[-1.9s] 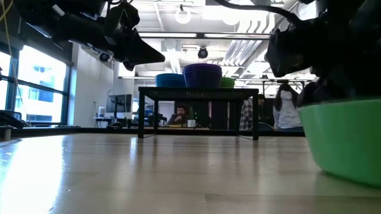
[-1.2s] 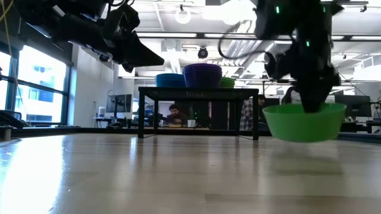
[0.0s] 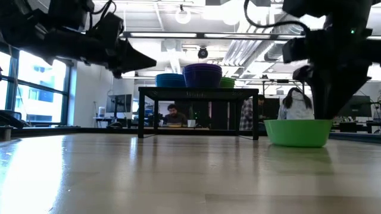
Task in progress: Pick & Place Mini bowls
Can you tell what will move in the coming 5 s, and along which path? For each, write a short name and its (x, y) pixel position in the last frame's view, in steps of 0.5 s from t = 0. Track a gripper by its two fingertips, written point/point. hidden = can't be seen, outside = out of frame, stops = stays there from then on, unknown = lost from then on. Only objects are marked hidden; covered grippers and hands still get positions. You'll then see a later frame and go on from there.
green mini bowl: (298, 133) (304, 133) (277, 80) (249, 69) (220, 59) (220, 73) (219, 78) (220, 82) stops
robot's left gripper: (157, 61)/(157, 61) (156, 61)/(156, 61) (146, 62)/(146, 62) (135, 71)/(135, 71) (135, 74)/(135, 74) (135, 71)/(135, 71) (136, 70)/(136, 70) (136, 70)/(136, 70) (135, 71)/(135, 71) (135, 72)/(135, 72) (129, 71)/(129, 71)
robot's right gripper: (326, 119)/(319, 118) (319, 134)/(318, 133) (291, 75)/(291, 75) (229, 18)/(229, 18) (217, 54)/(217, 54) (218, 71)/(218, 71) (216, 77)/(216, 77) (217, 77)/(216, 77) (215, 60)/(215, 61) (215, 51)/(215, 51) (248, 47)/(248, 47)

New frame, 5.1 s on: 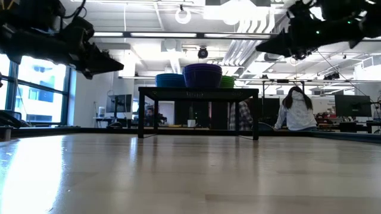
robot's left gripper: (125, 66)/(125, 66) (106, 55)/(106, 55) (104, 63)/(104, 63) stops
robot's right gripper: (254, 48)/(254, 48) (268, 55)/(268, 55) (280, 56)/(280, 56) (286, 51)/(286, 51) (288, 66)/(288, 66) (288, 67)/(288, 67) stops

